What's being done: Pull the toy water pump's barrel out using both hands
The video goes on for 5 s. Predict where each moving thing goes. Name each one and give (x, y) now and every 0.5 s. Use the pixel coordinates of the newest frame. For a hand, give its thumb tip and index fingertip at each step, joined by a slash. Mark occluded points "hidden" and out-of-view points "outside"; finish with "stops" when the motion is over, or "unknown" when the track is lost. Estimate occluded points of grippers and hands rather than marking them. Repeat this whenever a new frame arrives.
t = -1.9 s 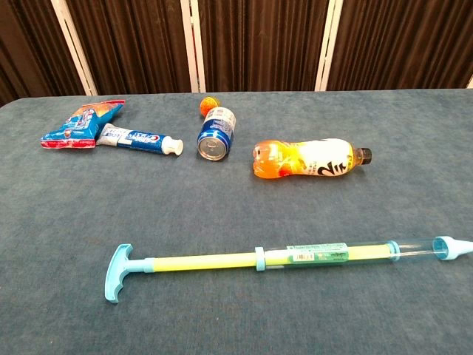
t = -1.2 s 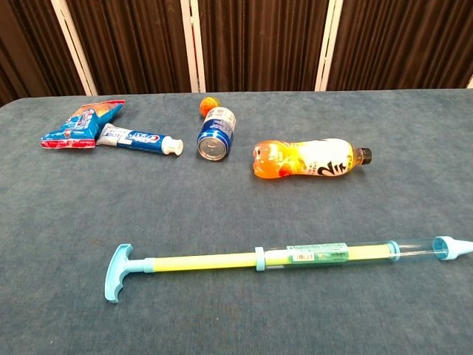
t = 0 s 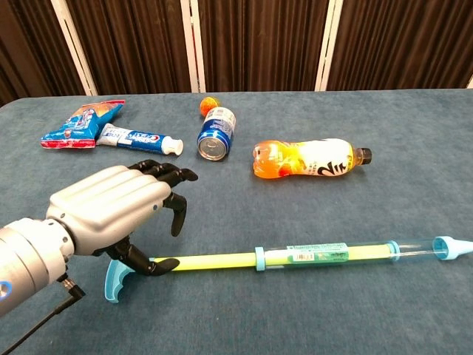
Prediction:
blue and yellow toy water pump: (289, 257) (289, 257) (289, 257) (281, 245) (273, 225) (289, 219) (300, 210) (307, 207) (316, 205) (321, 196) (323, 194)
left robot hand: (179, 262)/(175, 235) (179, 273)/(172, 248) (180, 283)/(171, 259) (184, 270)/(169, 257) (201, 255)/(180, 240) (216, 242)/(194, 223) (222, 232)/(200, 212) (227, 229)/(204, 207) (234, 227)/(209, 205) (236, 223)/(211, 200) (236, 223)/(209, 200)
right robot hand: outside outside outside outside outside outside outside (472, 209)/(466, 171) (469, 212)/(456, 174) (469, 193)/(462, 167) (472, 187)/(466, 163)

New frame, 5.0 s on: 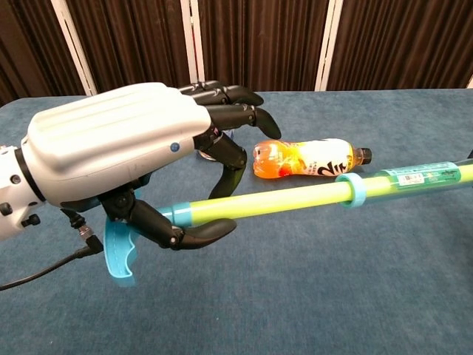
blue and yellow toy water pump: (323, 194) (321, 190) (318, 188) (319, 187) (313, 190) (315, 191) (316, 189) (323, 187) (338, 186) (342, 178) (342, 171)
left robot hand: (236, 223)/(209, 200) (231, 219)/(205, 195) (228, 217)/(202, 195) (231, 217)/(204, 195) (228, 216)/(202, 193) (229, 217)/(203, 194) (230, 218)/(204, 194) (228, 219)/(202, 196) (225, 224)/(199, 200) (203, 218)/(179, 194) (181, 212)/(159, 189)

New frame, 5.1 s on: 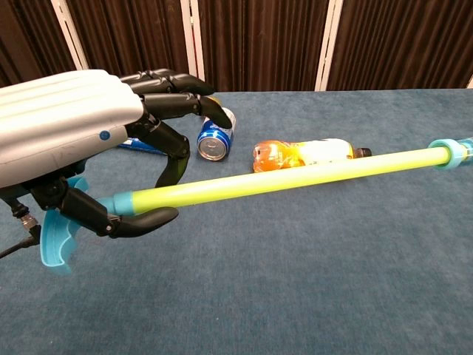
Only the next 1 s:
blue and yellow toy water pump: (342, 169) (341, 169) (334, 220)
left robot hand: (177, 212)/(156, 189) (166, 212)/(145, 188) (136, 230)/(191, 135)

